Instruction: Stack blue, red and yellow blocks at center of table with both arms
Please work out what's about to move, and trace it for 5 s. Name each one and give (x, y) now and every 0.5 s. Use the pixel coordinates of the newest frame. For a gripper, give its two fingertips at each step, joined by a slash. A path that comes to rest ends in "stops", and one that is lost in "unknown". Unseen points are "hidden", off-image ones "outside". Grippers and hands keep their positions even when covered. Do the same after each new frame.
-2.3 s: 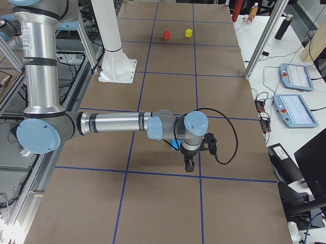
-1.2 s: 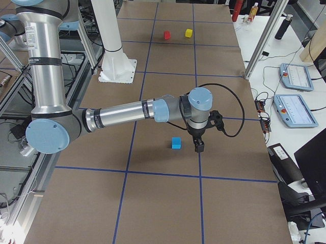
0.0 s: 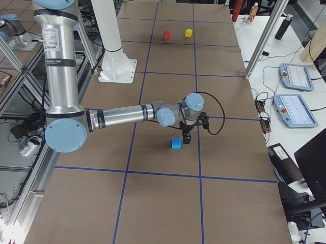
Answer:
blue block: (176, 143) (176, 143) (176, 143) (176, 143) (176, 143) (182, 118) (187, 95) (185, 87) (183, 79) (181, 72) (181, 72)
robot's right gripper: (181, 129)/(184, 143) (178, 133)/(181, 146) (177, 133)/(179, 146) (175, 135)/(177, 148) (176, 137)/(178, 146) (185, 124)/(186, 131) (187, 88)/(188, 94) (181, 68)/(181, 73) stops

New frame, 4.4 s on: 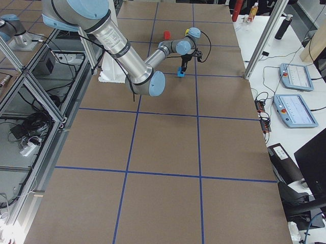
robot's left gripper: outside outside outside outside (180, 1)/(181, 5) (173, 15)/(175, 20) (167, 25)/(169, 30) (167, 29)/(169, 34) (168, 31)/(170, 36) stops
robot's right gripper: (181, 69)/(181, 73) (182, 68)/(182, 73) (182, 66)/(182, 72) (186, 57)/(186, 65) (193, 65)/(194, 74) (195, 80)/(198, 90) (195, 84)/(197, 95) stops

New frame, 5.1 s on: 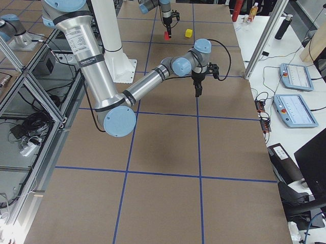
red block: (167, 36) (177, 47) (185, 58) (184, 60) (184, 63) stops
robot's left gripper: (169, 34)/(170, 38) (180, 45)/(180, 49) (188, 57)/(188, 61) (188, 61)/(188, 66) (186, 62)/(186, 67) (186, 62)/(186, 67) (185, 63)/(185, 67) (184, 60)/(185, 68) (192, 38)/(191, 45) (193, 18)/(190, 24) (191, 21)/(188, 26)
robot's right gripper: (195, 85)/(197, 96) (198, 92)/(200, 104) (203, 116)/(207, 130) (201, 133)/(205, 149) (200, 135)/(203, 151) (200, 135)/(203, 151) (200, 135)/(204, 151) (200, 135)/(203, 151) (200, 136)/(203, 152) (198, 139)/(202, 155) (198, 139)/(201, 156)

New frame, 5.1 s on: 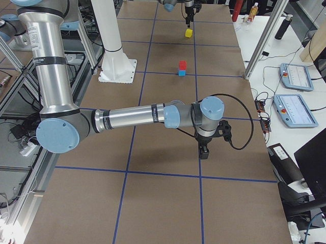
yellow block: (188, 33) (188, 33) (188, 33) (188, 33) (190, 31) (192, 28) (192, 36) (189, 49) (186, 55) (184, 58) (183, 59)
robot's left gripper: (192, 21)/(188, 27) (191, 26)/(188, 31) (189, 29)/(186, 34) (189, 30)/(187, 36) (188, 32)/(187, 35) (192, 27)/(191, 31) (189, 33)/(189, 36) (188, 48)/(189, 52) (185, 55)/(187, 59) (182, 58)/(184, 62) (182, 58)/(183, 62)

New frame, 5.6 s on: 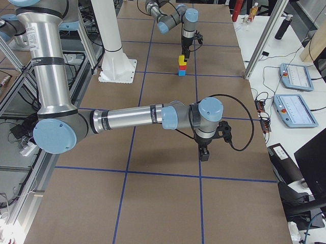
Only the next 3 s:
robot's left gripper: (183, 54)/(185, 61) (186, 33)/(186, 39) (189, 6)/(186, 12) outside outside stops
robot's right gripper: (198, 141)/(202, 158) (196, 143)/(199, 161) (197, 142)/(200, 160) (191, 147)/(193, 165) (183, 152)/(184, 170) stops

